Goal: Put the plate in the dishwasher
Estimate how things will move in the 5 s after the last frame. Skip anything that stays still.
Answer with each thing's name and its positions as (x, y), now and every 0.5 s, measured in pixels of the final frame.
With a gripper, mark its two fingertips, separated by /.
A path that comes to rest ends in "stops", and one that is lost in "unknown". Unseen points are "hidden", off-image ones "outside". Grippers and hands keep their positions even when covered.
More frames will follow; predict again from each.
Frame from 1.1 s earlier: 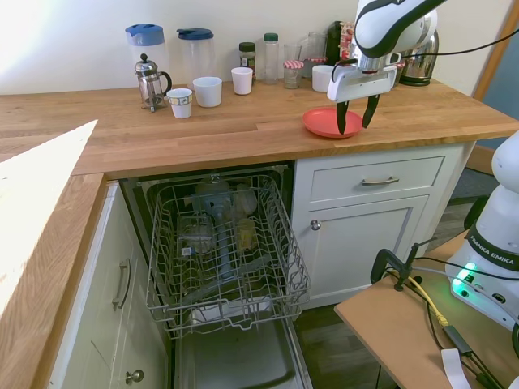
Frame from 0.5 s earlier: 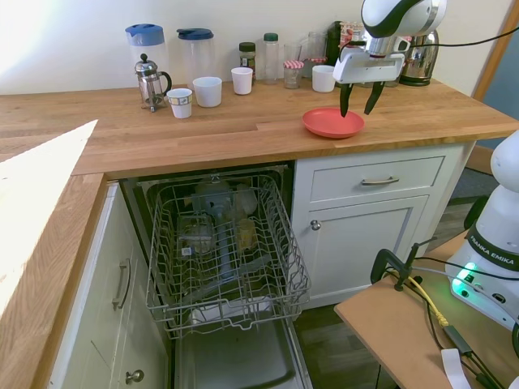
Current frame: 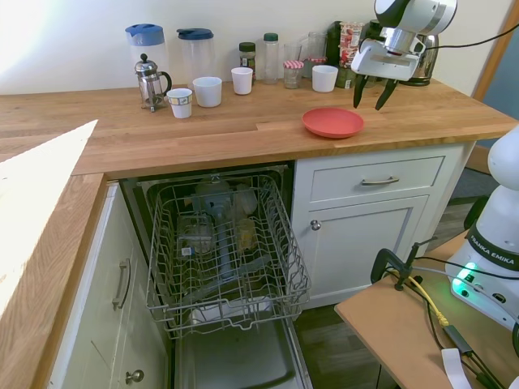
red plate: (332, 122) (332, 122) (332, 122) (332, 123) (330, 123) (328, 124) (326, 124) (323, 125) (309, 129) (271, 135) (239, 170)
gripper: (379, 107)/(358, 105) (374, 113)/(355, 110) (367, 121)/(349, 117) (360, 121)/(343, 116) (356, 121)/(339, 117) (355, 122)/(343, 119) (351, 122)/(346, 121) (347, 122)/(346, 122) (331, 122)/(331, 122) (299, 118)/(299, 118) (264, 146)/(264, 146)

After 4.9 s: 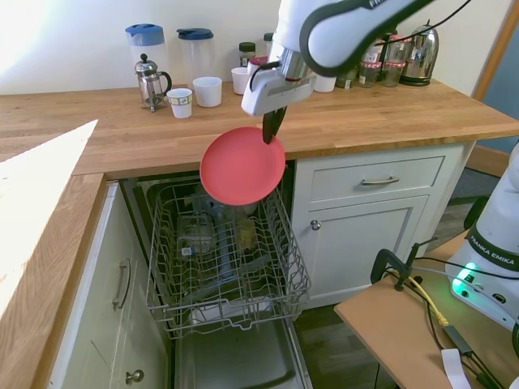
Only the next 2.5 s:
red plate: (242, 166) (219, 194) (203, 220) (192, 246) (192, 251) (196, 265)
gripper: (268, 140)/(268, 140) (240, 153)/(240, 153) (237, 186)/(237, 186) (211, 221)/(211, 221) (212, 220)/(212, 221) (224, 237)/(224, 237)

